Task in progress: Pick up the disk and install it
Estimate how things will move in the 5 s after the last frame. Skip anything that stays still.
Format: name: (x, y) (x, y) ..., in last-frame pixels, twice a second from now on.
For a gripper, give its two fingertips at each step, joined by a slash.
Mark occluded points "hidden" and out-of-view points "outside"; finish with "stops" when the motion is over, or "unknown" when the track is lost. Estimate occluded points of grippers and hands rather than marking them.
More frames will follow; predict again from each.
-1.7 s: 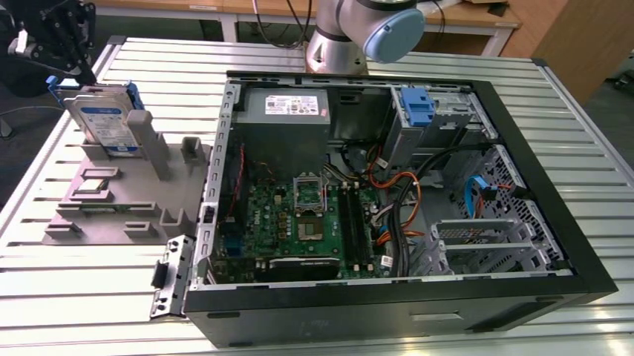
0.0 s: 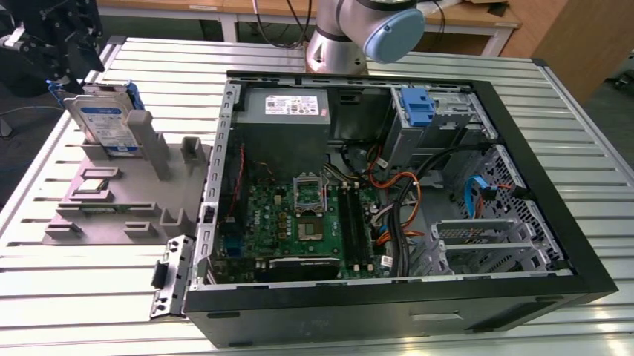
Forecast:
black robot gripper: (77, 94)/(101, 71) (79, 95)/(100, 72) (81, 97)/(99, 74) (86, 100)/(99, 76) (89, 103)/(100, 79) (92, 106)/(101, 82) (94, 109)/(103, 84) stops

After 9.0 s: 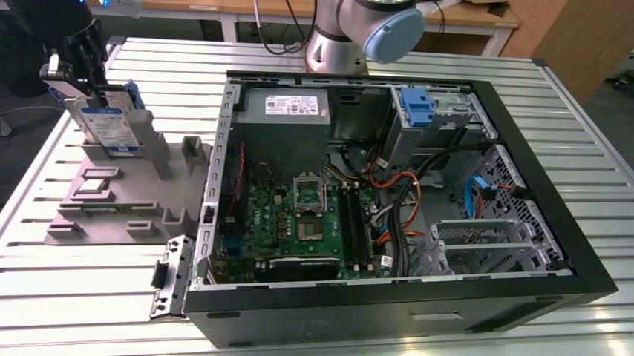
hard disk in blue caddy: (107, 120) (107, 120) (107, 119) (105, 116) (104, 114) (103, 112) (103, 112) (103, 111) (100, 106) (97, 100) (94, 94)
black robot gripper: (102, 108)/(106, 98) (102, 108)/(106, 98) (101, 107)/(105, 97) (100, 104)/(104, 94) (98, 101)/(102, 91) (96, 98)/(100, 88) (96, 98)/(100, 88) (95, 97)/(99, 87) (92, 92)/(96, 82) (88, 85)/(92, 75) (84, 78)/(88, 68)

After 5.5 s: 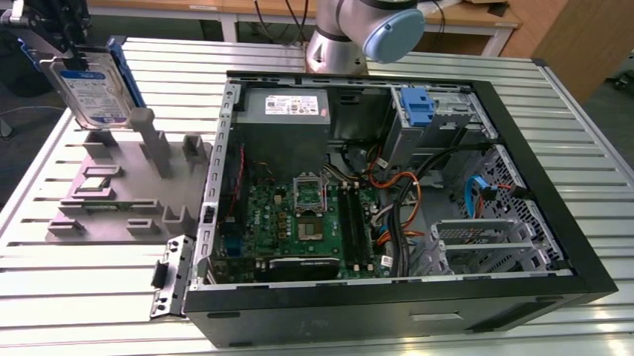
hard disk in blue caddy: (90, 88) (90, 87) (88, 85) (84, 75) (78, 63) (72, 50) (67, 37) (61, 25) (56, 14) (54, 10) (53, 7)
black robot gripper: (80, 70)/(84, 60) (80, 70)/(84, 60) (78, 67)/(82, 57) (71, 56)/(76, 46) (62, 41)/(67, 31) (54, 28)/(60, 19) outside outside outside outside outside

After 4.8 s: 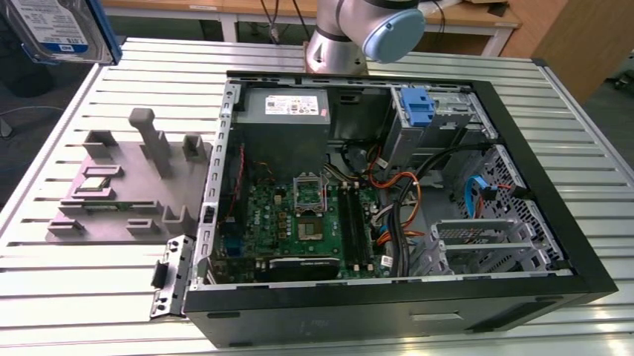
hard disk in blue caddy: (52, 7) (55, 7) (63, 7) (76, 8) (92, 8) (107, 9) (123, 10) (138, 10) (153, 11) (168, 11) (183, 12)

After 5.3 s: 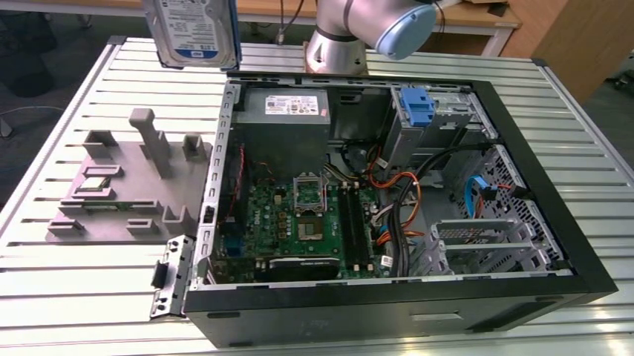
hard disk in blue caddy: (192, 12) (198, 12) (204, 12) (210, 13) (214, 14) (214, 17) (215, 20) (215, 23) (215, 27) (216, 31) (216, 35)

